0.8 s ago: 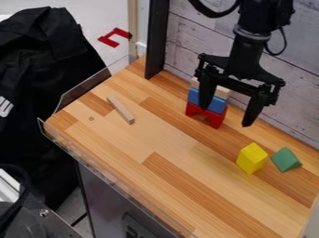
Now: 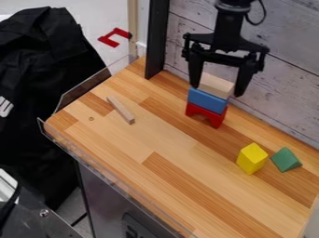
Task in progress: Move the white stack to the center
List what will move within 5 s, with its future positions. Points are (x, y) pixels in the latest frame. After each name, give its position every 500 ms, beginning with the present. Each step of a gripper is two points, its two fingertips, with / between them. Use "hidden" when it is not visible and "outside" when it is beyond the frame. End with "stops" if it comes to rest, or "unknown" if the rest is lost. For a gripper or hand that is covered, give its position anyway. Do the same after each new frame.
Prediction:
pale wooden rectangular block: (213, 85) (213, 85) (213, 85) (213, 85) (213, 85) (213, 85) (213, 85) (213, 85) (207, 88) (193, 121) (193, 149)
black robot gripper: (194, 87)/(238, 96) (199, 90)/(234, 86) (209, 94)/(237, 84) (211, 98)/(234, 83) (207, 92)/(227, 76) (202, 90)/(221, 75) (199, 93)/(217, 79) (201, 93)/(216, 80) (196, 94)/(210, 83) (180, 128)/(199, 116) (180, 156)/(200, 144)

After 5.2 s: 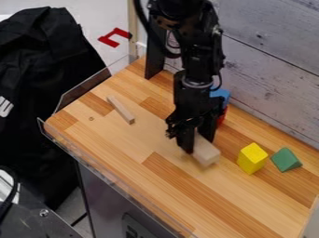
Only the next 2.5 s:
pale wooden rectangular block: (199, 147) (200, 145) (194, 147) (187, 150) (187, 152) (187, 153)
black robot gripper: (188, 153)/(207, 142) (190, 152)/(206, 140) (185, 155)/(199, 142) (178, 157)/(192, 143) (178, 160)/(193, 145) (173, 149)/(194, 128)

